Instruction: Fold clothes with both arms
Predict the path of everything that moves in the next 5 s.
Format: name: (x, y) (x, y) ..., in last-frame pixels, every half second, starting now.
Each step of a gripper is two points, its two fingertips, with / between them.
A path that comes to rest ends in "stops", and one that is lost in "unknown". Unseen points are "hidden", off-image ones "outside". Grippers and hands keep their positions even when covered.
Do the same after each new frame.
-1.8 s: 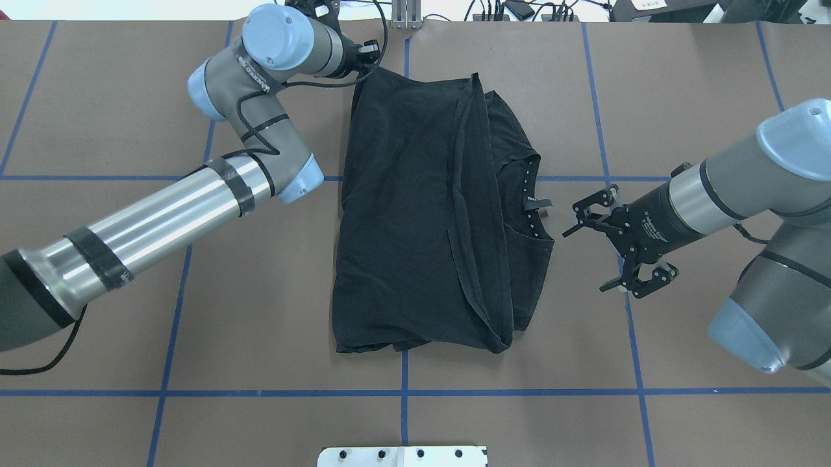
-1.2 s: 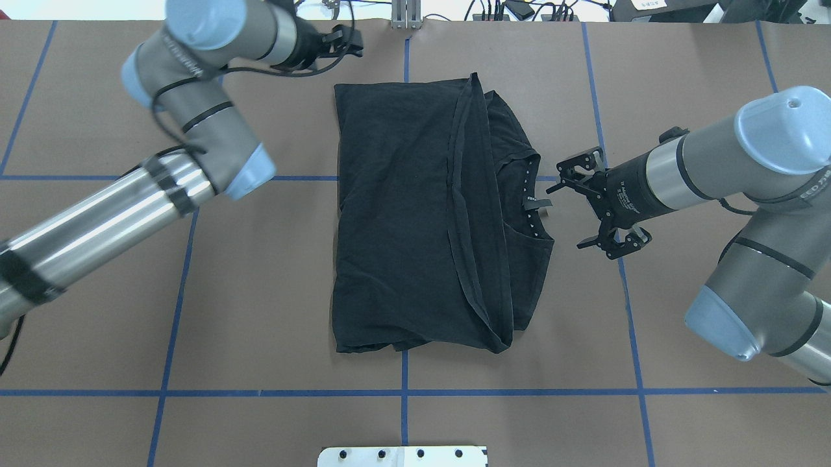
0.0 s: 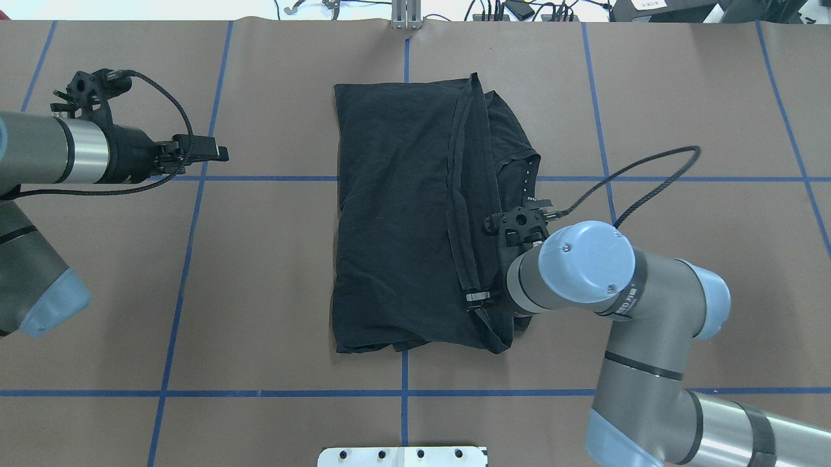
black t-shirt: (432, 215) (432, 215) (432, 215) (432, 215) (440, 224) (447, 231) stops
robot's right gripper: (471, 304)/(508, 299) (473, 311)/(488, 304) (474, 319)/(486, 313) (479, 315)/(480, 314) (513, 313)/(513, 313) (536, 342)/(536, 342) (519, 336)/(554, 329) (489, 285)/(540, 274) (474, 251)/(515, 240) (489, 248)/(507, 241) (501, 238)/(502, 238)

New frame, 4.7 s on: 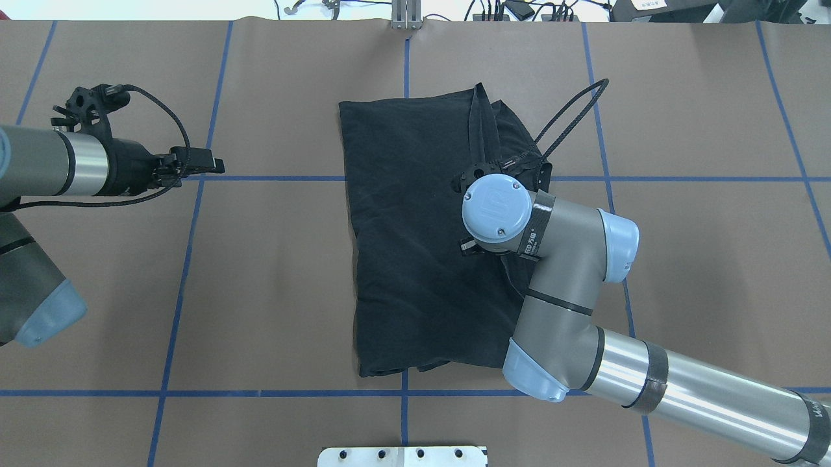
robot's left gripper: (183, 179)/(222, 167) (183, 179)/(223, 167) (185, 180)/(225, 166) (186, 180)/(226, 166) (188, 179)/(227, 164) (191, 173)/(230, 157) (195, 167)/(234, 153) (196, 167)/(235, 153) (196, 167)/(235, 152) (195, 166)/(234, 151) (185, 170)/(225, 155)
robot's right gripper: (493, 246)/(505, 241) (506, 231)/(506, 231) (523, 249)/(523, 249) (518, 240)/(538, 234) (514, 246)/(566, 246) (517, 248)/(558, 283) (530, 280)/(559, 324) (526, 316)/(556, 359) (527, 325)/(554, 364) (530, 330)/(553, 361) (534, 337)/(546, 354)

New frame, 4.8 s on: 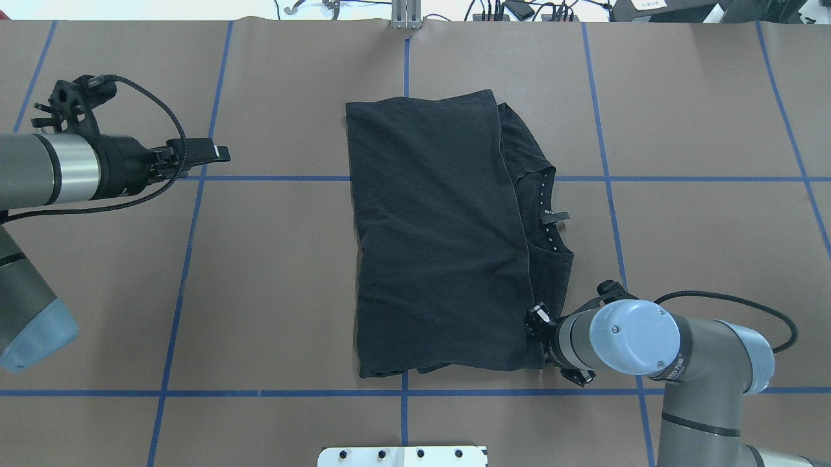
robot's left gripper: (188, 169)/(227, 154) (184, 170)/(223, 156) (185, 172)/(224, 157) (225, 211)/(260, 186) (301, 321)/(329, 287) (334, 370)/(361, 339) (338, 378)/(366, 349) (354, 378)/(381, 352) (355, 382)/(381, 359) (365, 379)/(379, 366) (381, 369)/(383, 368)
robot's right gripper: (532, 334)/(548, 357) (539, 346)/(540, 347) (537, 346)/(537, 347) (543, 349)/(543, 350) stops

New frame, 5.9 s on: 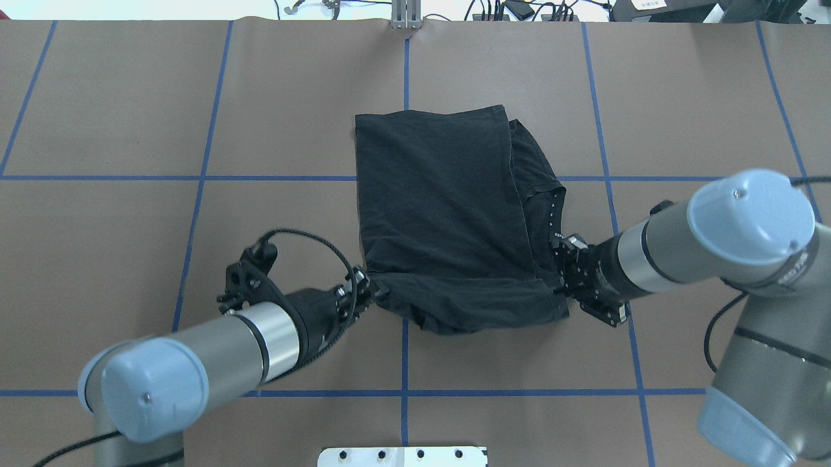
black t-shirt: (458, 218) (457, 194) (458, 183) stops
robot's left gripper: (383, 285)/(384, 284) (380, 178)/(381, 176) (372, 126)/(374, 124) (345, 93)/(367, 70) (344, 87)/(376, 55) (276, 111)/(318, 99) (112, 129)/(156, 145) outside/(3, 160) outside outside outside
robot's right gripper: (558, 291)/(559, 292) (539, 202)/(539, 203) (525, 146)/(526, 147) (502, 84)/(517, 98) (494, 62)/(527, 91) (575, 84)/(617, 105) (733, 106)/(783, 111) outside outside outside outside

